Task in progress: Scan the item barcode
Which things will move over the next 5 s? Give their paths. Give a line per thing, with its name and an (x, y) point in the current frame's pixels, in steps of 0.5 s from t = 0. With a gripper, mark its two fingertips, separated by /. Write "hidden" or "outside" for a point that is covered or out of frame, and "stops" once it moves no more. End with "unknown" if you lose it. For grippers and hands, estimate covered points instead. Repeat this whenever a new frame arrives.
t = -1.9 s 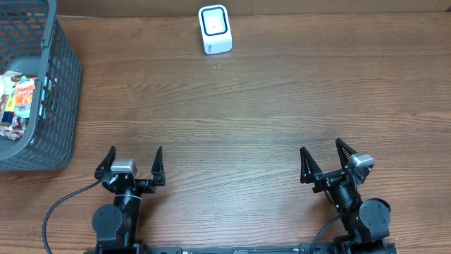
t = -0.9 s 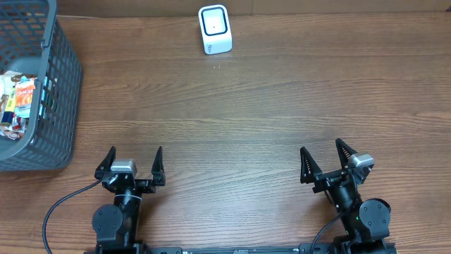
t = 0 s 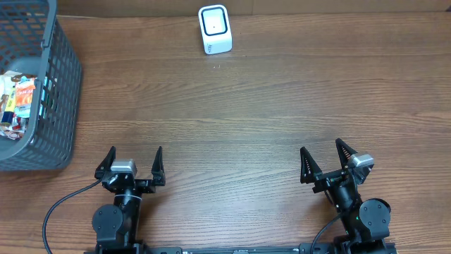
robot's left gripper: (118, 149)/(155, 150) (118, 149)/(155, 150) (118, 149)/(155, 150) (118, 149)/(155, 150) (118, 149)/(155, 150) (117, 137)/(163, 152) (78, 165)/(148, 190) outside/(88, 82) outside outside/(40, 4) outside/(7, 33)

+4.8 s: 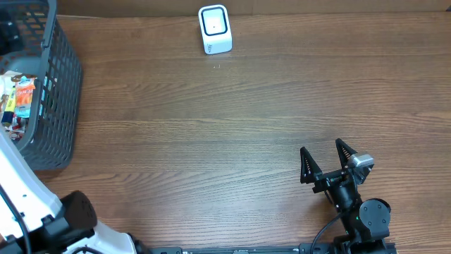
teal and orange snack packet: (24, 98) (24, 98) (24, 98) (24, 98) (24, 98) (24, 98) (24, 98) (24, 98) (17, 86) (3, 60) (20, 57)
robot's left gripper: outside/(5, 23) outside/(19, 46) outside/(25, 72) (14, 100)/(48, 89) (23, 106)/(55, 95) (30, 111)/(60, 100) (37, 109)/(52, 104) (37, 109)/(52, 103) (29, 102)/(44, 96) outside outside/(18, 33)

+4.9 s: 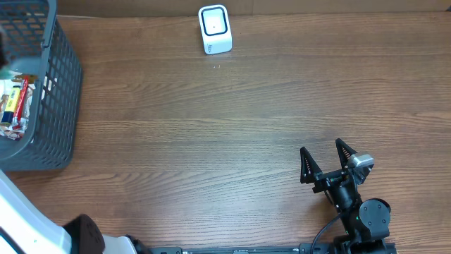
teal and orange snack packet: (0, 54) (99, 70) (197, 86) (264, 102) (284, 117) (293, 123) (294, 126) stops
robot's left gripper: outside (97, 53)/(119, 47) (205, 77)/(226, 79) (251, 107)/(269, 110) (277, 122)/(293, 126) (279, 127)/(295, 130) (283, 134)/(298, 138) (274, 132)/(306, 140) (276, 120)/(311, 129) (266, 115)/(302, 125) (226, 100)/(262, 102)

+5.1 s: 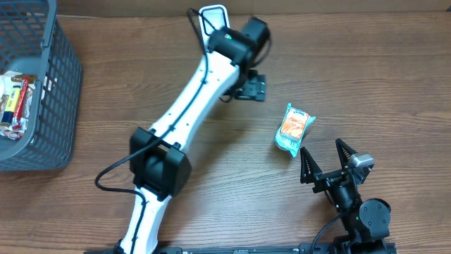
yellow highlighter with dark cap: (11, 106) (11, 106) (11, 106) (11, 106) hidden (11, 106) (11, 106) (11, 106) hidden (18, 111) (18, 111)
robot's left gripper: (218, 98)/(253, 98) (177, 97)/(213, 91) (162, 90)/(197, 86) (62, 25)/(107, 17) outside/(5, 32) outside outside/(31, 104) (1, 111)/(35, 103) (16, 118)/(43, 110) (8, 112)/(40, 101) (15, 113)/(47, 104)

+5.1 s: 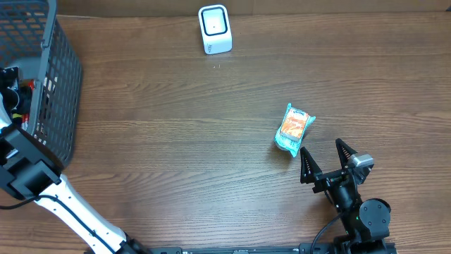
beige printed snack pouch: (21, 110) (22, 109) (21, 107) (11, 94) (5, 71) (43, 51) (125, 79) (169, 122) (179, 131) (183, 130) (183, 130)
yellow highlighter with dark cap: (18, 111) (18, 110) (18, 109) hidden hidden hidden hidden hidden hidden (174, 135) (174, 135)
red stick sachet: (27, 107) (26, 107) (23, 105) (12, 93) (5, 73) (41, 57) (121, 83) (168, 124) (180, 133) stops
robot's left gripper: (15, 113)/(47, 105) (31, 111)/(35, 111) (32, 109)/(34, 108) (5, 90)/(7, 89) outside (34, 38)/(37, 37) (125, 74)/(127, 73) (168, 123)/(170, 123) (173, 132)/(178, 132) (167, 131)/(184, 129) (169, 120)/(189, 118)

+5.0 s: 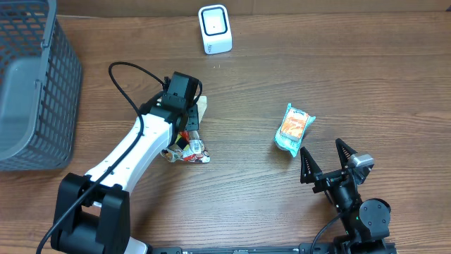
robot's left gripper: (169, 120)/(189, 118) (137, 96)/(161, 88) (93, 108)/(125, 92) stops
robot's right gripper: (302, 150)/(336, 140) (303, 150)/(336, 140) (303, 150)/(336, 140) (302, 150)/(336, 140) (303, 150)/(336, 140) (302, 150)/(336, 140) (305, 148)/(339, 138) (302, 151)/(335, 141) (330, 143)/(370, 137) (314, 105)/(352, 107) (293, 108)/(316, 117)

